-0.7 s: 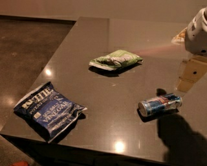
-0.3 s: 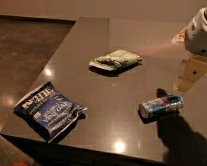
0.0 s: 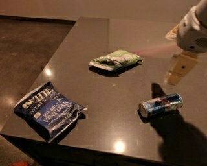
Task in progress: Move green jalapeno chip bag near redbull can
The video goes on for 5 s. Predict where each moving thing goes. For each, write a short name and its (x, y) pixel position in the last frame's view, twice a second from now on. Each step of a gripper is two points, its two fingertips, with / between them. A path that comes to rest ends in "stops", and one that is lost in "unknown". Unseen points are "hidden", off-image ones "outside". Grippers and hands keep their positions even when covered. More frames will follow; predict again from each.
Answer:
green jalapeno chip bag: (116, 60) (116, 60) (116, 60) (116, 60) (116, 60) (116, 60) (119, 60) (124, 60) (131, 63) (139, 68) (144, 74)
robot gripper: (168, 88)/(166, 38) (149, 78)/(151, 33) (132, 72)/(136, 35) (119, 71)/(122, 41) (111, 74)/(115, 47) (110, 71)/(113, 55) (114, 67)/(116, 58) (120, 64)/(121, 58) (126, 65)/(127, 60) (131, 69)/(132, 64) (135, 75)/(136, 70)

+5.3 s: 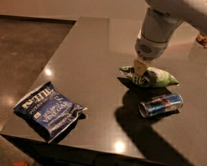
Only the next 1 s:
green jalapeno chip bag: (149, 77) (153, 80) (154, 83)
robot gripper: (139, 79)/(140, 73) (141, 82)/(145, 75) (137, 86)/(151, 73)

